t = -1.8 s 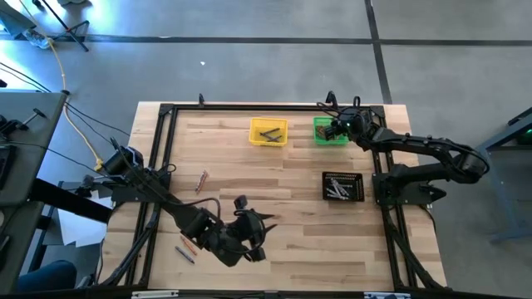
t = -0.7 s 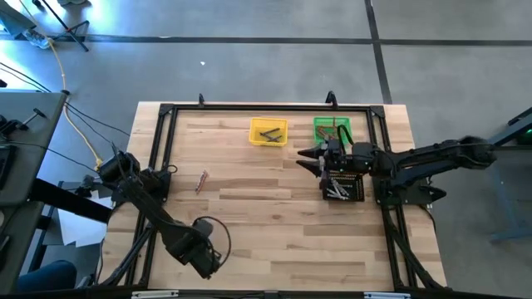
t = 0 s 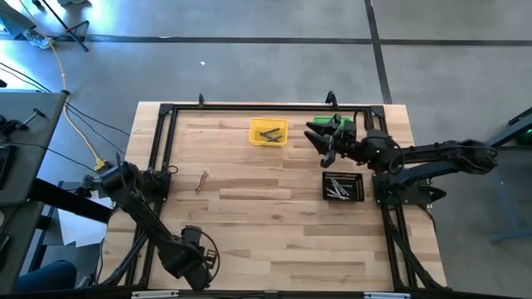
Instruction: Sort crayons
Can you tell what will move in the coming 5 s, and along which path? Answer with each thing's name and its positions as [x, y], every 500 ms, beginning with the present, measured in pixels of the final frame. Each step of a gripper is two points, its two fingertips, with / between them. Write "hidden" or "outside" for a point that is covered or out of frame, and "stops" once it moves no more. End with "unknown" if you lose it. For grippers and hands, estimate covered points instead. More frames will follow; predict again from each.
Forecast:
red crayon: hidden hidden hidden hidden hidden hidden hidden [268, 216] [287, 224] [302, 216] [310, 204]
robot's left gripper: [188, 251]/[195, 253] [191, 249]/[197, 250] [187, 251]/[193, 251] [182, 245]/[188, 246] [186, 247]/[187, 247] [192, 250]/[193, 250] [229, 230]/[229, 230] [267, 216]/[267, 216] [291, 230]/[291, 230] [302, 209]/[302, 209] [310, 202]/[310, 202]
robot's right gripper: [305, 132]/[306, 124] [311, 127]/[313, 118] [312, 126]/[314, 118] [311, 127]/[312, 119] [310, 128]/[312, 120] [310, 128]/[312, 120] [302, 140]/[302, 133] [298, 177]/[297, 170] [311, 199]/[311, 191] [315, 207]/[316, 199] [315, 206]/[315, 197]

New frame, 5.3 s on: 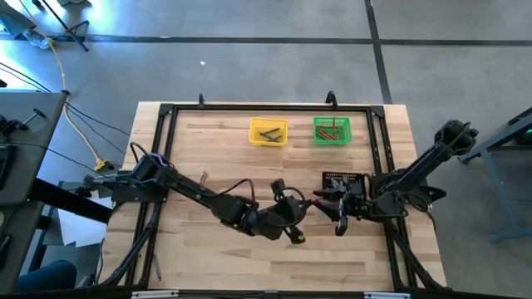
red crayon: [312, 203] [314, 199] [313, 197] [327, 170] [344, 139] [343, 127] hidden hidden hidden [337, 132] [337, 132]
robot's left gripper: [313, 202]/[313, 202] [314, 200]/[314, 200] [312, 198]/[314, 202] [300, 198]/[304, 207] [300, 208]/[303, 216] [299, 208]/[303, 217] [299, 209]/[302, 218] [294, 217]/[297, 226] [278, 211]/[281, 220] [221, 227]/[225, 234] [191, 241]/[197, 246]
robot's right gripper: [313, 201]/[314, 192] [311, 194]/[312, 190] [312, 192]/[312, 191] [321, 171]/[321, 171] [353, 133]/[354, 133] [341, 122]/[341, 122] [333, 126]/[334, 125] [328, 129]/[330, 128] [320, 135]/[327, 131] [303, 153]/[305, 145] [303, 156]/[304, 147]

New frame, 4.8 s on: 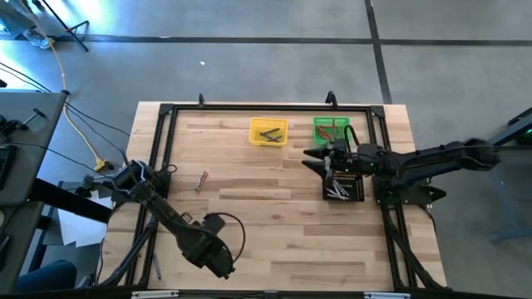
robot's left gripper: [199, 231]/[205, 237] [179, 251]/[187, 255] [164, 276]/[173, 278] [159, 280]/[168, 281] [156, 270]/[164, 271] [153, 270]/[161, 271] [152, 265]/[158, 266] [152, 267]/[154, 267] [158, 267]/[160, 267] [172, 273]/[173, 273] [197, 265]/[198, 266]
robot's right gripper: [302, 161]/[304, 152] [307, 143]/[308, 135] [314, 129]/[317, 120] stops

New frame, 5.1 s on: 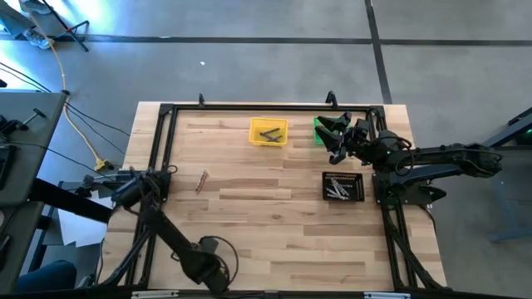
blue-gray crayon: hidden hidden [205, 260] [205, 260] [205, 261] [205, 261] hidden [259, 205] [263, 206] [251, 183] [255, 143]
robot's left gripper: [199, 263]/[201, 264] [207, 256]/[209, 257] [208, 254]/[211, 257] [204, 253]/[208, 257] [206, 256]/[206, 256] [208, 255]/[208, 255] [243, 233]/[243, 233] [261, 207]/[261, 207] [269, 203]/[269, 203] [256, 179]/[256, 179] [250, 133]/[250, 133]
robot's right gripper: [316, 127]/[318, 118] [316, 127]/[318, 118] [316, 127]/[318, 118] [316, 127]/[318, 118] [316, 127]/[317, 118] [310, 142]/[309, 133] [307, 173]/[304, 164] [311, 190]/[310, 180] [315, 200]/[316, 189] [308, 189]/[311, 179] [297, 153]/[302, 145]

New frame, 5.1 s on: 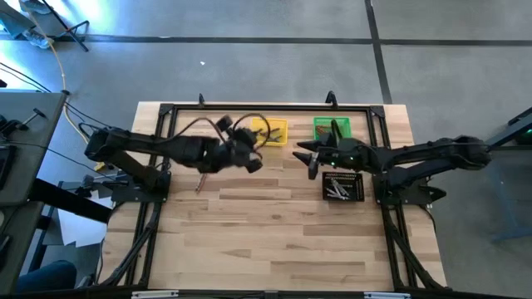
blue-gray crayon: [255, 135] [270, 121] hidden hidden hidden [269, 131] stops
robot's left gripper: [256, 132]/[256, 132] [273, 118]/[273, 118] [278, 117]/[278, 117] [276, 123]/[276, 123] [272, 134]/[273, 137] [238, 164]/[240, 169] [202, 167]/[205, 171] [199, 176]/[201, 180] stops
robot's right gripper: [293, 153]/[297, 145] [284, 148]/[287, 139] [284, 155]/[286, 145] [286, 157]/[289, 148] [287, 159]/[290, 149] [292, 158]/[296, 149] [292, 152]/[296, 143] [292, 147]/[297, 138] stops

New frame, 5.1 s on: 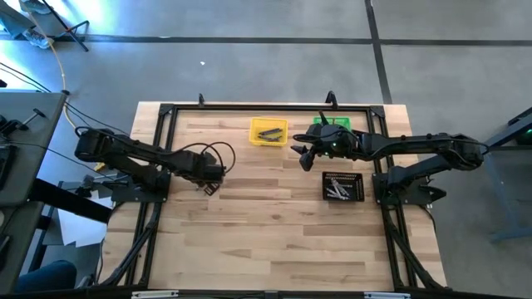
pinkish-brown crayon: [201, 182] [201, 182] hidden hidden hidden hidden [269, 171] [273, 175] stops
robot's left gripper: [201, 173]/[204, 176] [201, 177]/[204, 180] [197, 180]/[200, 183] [198, 181]/[198, 181] [230, 161]/[230, 161] [258, 169]/[258, 169] [271, 173]/[271, 173] [277, 181]/[277, 181] stops
robot's right gripper: [292, 147]/[297, 139] [292, 147]/[297, 139] [292, 147]/[297, 139] [292, 147]/[297, 139] [292, 155]/[297, 147] [288, 165]/[293, 156] [284, 182]/[286, 170] [284, 181]/[286, 169] [277, 180]/[279, 168] [276, 181]/[278, 168] [273, 178]/[275, 165]

